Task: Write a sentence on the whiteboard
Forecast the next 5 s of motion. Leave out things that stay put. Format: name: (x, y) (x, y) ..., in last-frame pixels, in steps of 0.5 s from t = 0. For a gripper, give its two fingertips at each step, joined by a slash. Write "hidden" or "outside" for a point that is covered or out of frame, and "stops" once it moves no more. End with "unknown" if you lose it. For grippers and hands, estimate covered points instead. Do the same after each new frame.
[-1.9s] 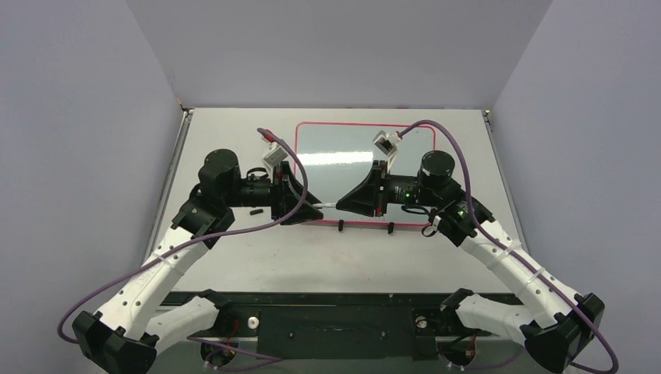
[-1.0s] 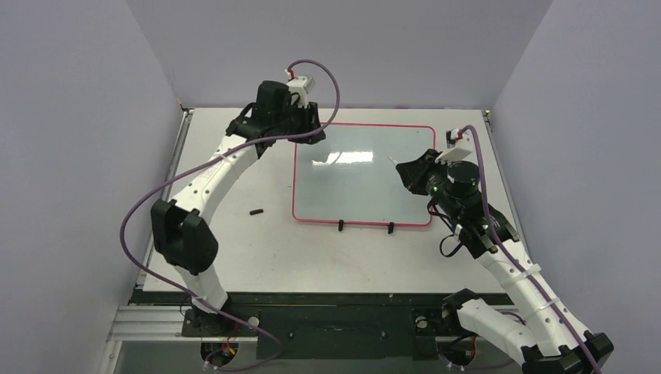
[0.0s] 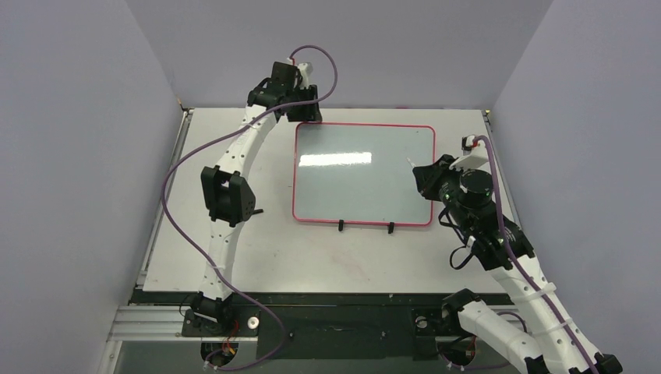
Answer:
red-framed whiteboard: (364, 174) (364, 174) (364, 174) (364, 176) (364, 178) (364, 179) (367, 182) (376, 194) (378, 199) stops
white marker pen: (415, 170) (417, 171) (418, 172) (418, 172) (417, 171) (418, 171) (419, 175) (426, 179) (428, 182) (432, 184) (432, 185)
robot's left gripper: (309, 120)/(321, 119) (310, 120)/(322, 120) (310, 127)/(321, 128) (322, 134)/(334, 136) (335, 123)/(346, 127) (346, 130)/(353, 132) (353, 137)/(355, 138) (364, 150)/(366, 152) (360, 160)/(364, 165) (347, 146)/(352, 149) (349, 150)/(353, 152)
robot's right gripper: (416, 169)/(419, 169) (417, 169)/(420, 170) (419, 171)/(422, 172) (420, 173)/(423, 173) (419, 171)/(422, 171) (417, 171)/(420, 171) (420, 173)/(424, 173) (426, 178)/(430, 178) (428, 180)/(432, 181) (433, 183)/(436, 183) (432, 185)/(436, 185)

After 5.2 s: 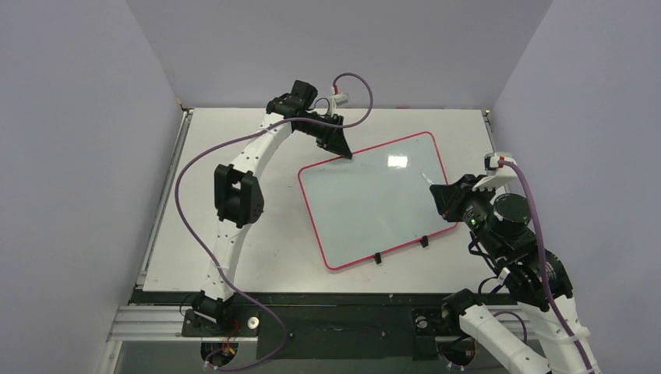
white marker pen: (432, 186) (430, 187) (425, 189) (408, 194) (369, 203) (339, 204) (328, 197) (325, 196) (324, 205) (328, 214) (328, 213)
robot's left gripper: (349, 154)/(352, 156) (351, 162)/(353, 163) (352, 165)/(353, 166) (352, 165)/(353, 166) stops
robot's right gripper: (432, 185)/(435, 185) (430, 186)/(433, 186) (427, 188)/(430, 188) (411, 194)/(414, 194) (368, 201)/(371, 200) (337, 204)/(340, 203) (326, 195)/(329, 194) (324, 194)/(328, 193) (323, 205)/(326, 203) (328, 215)/(331, 214) (326, 207)/(329, 206)

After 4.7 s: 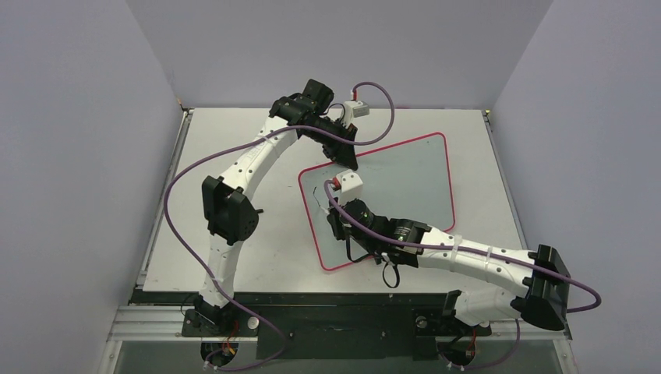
white marker pen: (329, 216) (327, 211) (324, 207) (327, 204) (330, 199) (330, 196) (330, 200) (333, 206) (335, 212) (340, 204) (339, 199)
robot's right gripper: (329, 216)/(333, 215) (322, 205)/(326, 204) (322, 206)/(326, 205) (327, 202)/(330, 201) (332, 200)/(335, 199) (328, 192)/(331, 191) (328, 196)/(331, 195) (329, 200)/(333, 199) (335, 213)/(339, 212) (343, 202)/(346, 201) (340, 198)/(343, 197)

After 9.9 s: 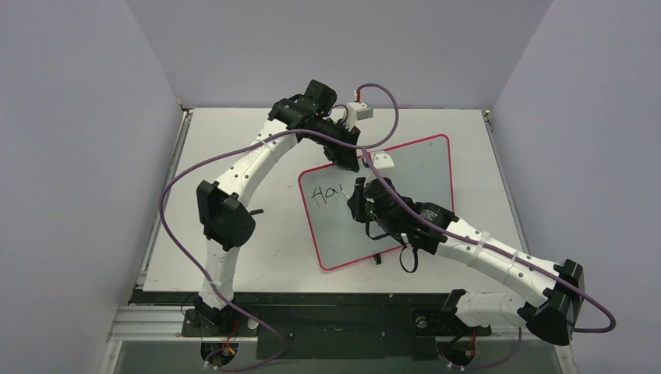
white marker pen: (349, 200) (351, 200) (352, 199) (349, 198) (351, 197) (352, 201) (354, 203) (358, 198) (360, 193) (360, 197) (362, 207)
robot's right gripper: (350, 201)/(353, 201) (355, 211)/(358, 211) (351, 197)/(355, 196) (350, 198)/(353, 197) (352, 196)/(355, 196) (357, 200)/(360, 199) (352, 204)/(356, 204) (362, 195)/(365, 195) (360, 193)/(363, 192) (360, 194)/(363, 194) (363, 209)/(366, 208)

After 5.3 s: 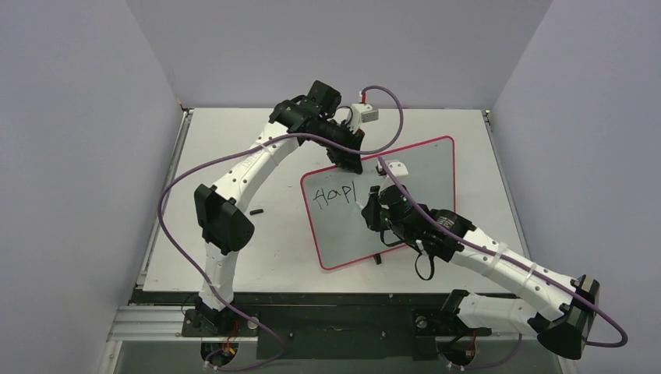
white marker pen: (364, 211) (362, 199) (362, 196) (361, 199) (359, 202) (358, 204) (362, 201) (368, 197) (372, 195) stops
robot's right gripper: (364, 211)/(367, 211) (363, 197)/(366, 196) (363, 194)/(366, 194) (365, 195)/(369, 194) (365, 200)/(368, 200) (357, 205)/(360, 205) (362, 200)/(365, 199) (368, 197)/(372, 196) (371, 196)/(375, 195) stops

